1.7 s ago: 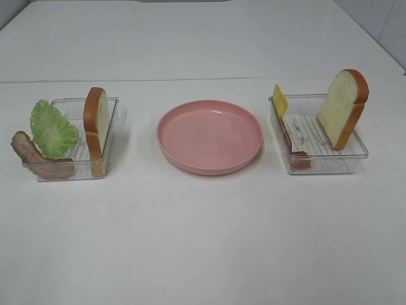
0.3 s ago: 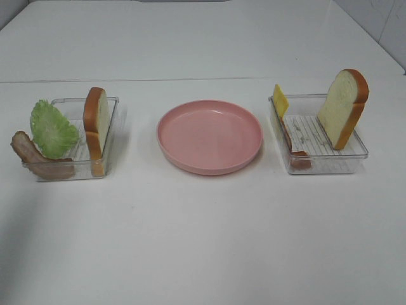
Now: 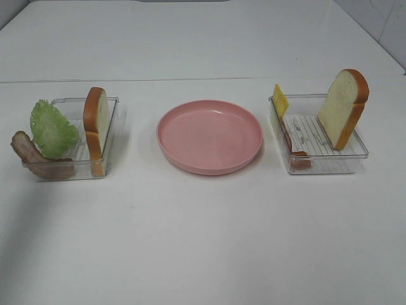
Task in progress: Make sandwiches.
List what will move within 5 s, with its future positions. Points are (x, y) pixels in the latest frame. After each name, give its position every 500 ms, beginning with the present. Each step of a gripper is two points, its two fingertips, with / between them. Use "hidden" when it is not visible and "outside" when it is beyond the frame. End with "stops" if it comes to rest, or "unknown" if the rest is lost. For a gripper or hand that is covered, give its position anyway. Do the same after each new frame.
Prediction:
white bread slice: (96, 131) (96, 131) (96, 131) (94, 132) (96, 124) (109, 99) (131, 80) (201, 99) (220, 127) (216, 131) (211, 135)
left gripper: outside outside (61, 113)/(123, 116) (71, 128)/(113, 135) (83, 114)/(103, 124) (95, 88)/(116, 97) (117, 69)/(137, 77) (189, 94)/(205, 97) (204, 120)/(222, 121) (182, 106)/(214, 106) (159, 92)/(206, 91)

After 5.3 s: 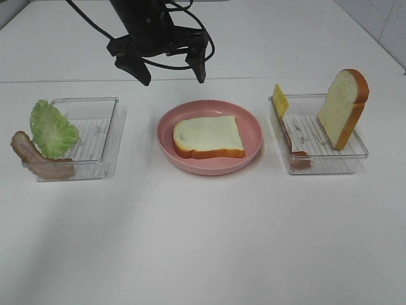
green lettuce leaf: (53, 130) (53, 130) (53, 130) (53, 130) (53, 130) (53, 130) (45, 108) (99, 58) (187, 55) (206, 86) (226, 117)
left gripper: (147, 85)/(202, 83) (0, 48)/(63, 54) (0, 89)/(47, 92) (1, 124)/(60, 123) (13, 123)/(58, 122) (32, 122)/(44, 122) (32, 98)/(37, 98) (86, 47)/(91, 49) (173, 46)/(178, 47) (193, 77)/(198, 79) (214, 109)/(219, 110)

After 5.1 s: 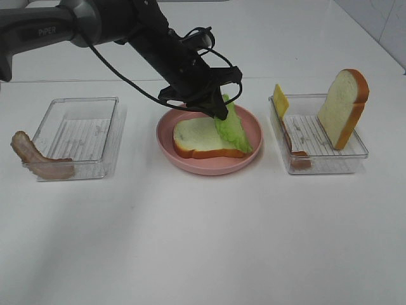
green lettuce leaf: (231, 125) (220, 126) (218, 130) (214, 130) stops
left gripper: (219, 118)/(225, 119) (204, 120)/(208, 121) (193, 120)/(207, 121) (119, 80)/(176, 87) (34, 51)/(101, 55) (0, 87)/(49, 90) (0, 130)/(52, 132) (1, 151)/(55, 154) (5, 152)/(49, 155) (13, 152)/(34, 155) (16, 146)/(23, 148)

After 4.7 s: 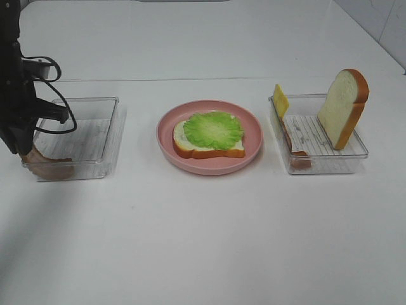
bacon strip: (41, 159) (43, 149) (110, 128) (181, 107) (217, 108) (222, 129) (218, 129) (213, 127) (212, 128) stops
left gripper: (16, 153)/(25, 155) (16, 140)/(22, 142) (89, 117)/(95, 118) (168, 93)/(173, 94) (208, 97)/(213, 98) (213, 123)/(218, 125) (198, 122)/(205, 124) (182, 115)/(203, 119) (98, 55)/(141, 60) (19, 0)/(84, 4) outside

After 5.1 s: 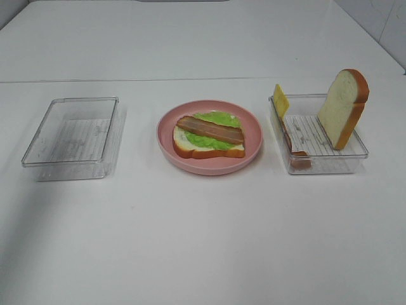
right gripper: outside outside outside outside outside outside (391, 107)/(405, 109) (315, 114)/(354, 115) (266, 126)/(316, 128) (267, 137)/(311, 138) (283, 138)/(301, 137)

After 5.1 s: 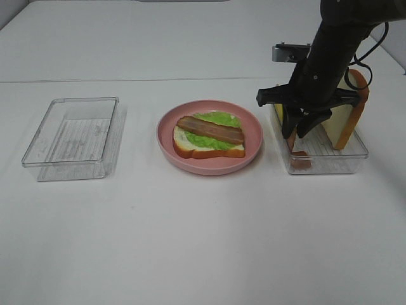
bacon strip: (296, 145) (256, 130) (217, 116) (191, 109) (195, 118) (198, 127) (203, 128) (209, 134) stops
right gripper: (285, 138)/(300, 137) (251, 120)/(262, 121) (216, 103)/(223, 104) (195, 94)/(199, 97) (201, 105)/(205, 107) (206, 115)/(210, 118) (210, 115)/(219, 117) (201, 101)/(245, 103) (228, 65)/(279, 69) (243, 78)/(292, 84) (256, 90)/(303, 97)

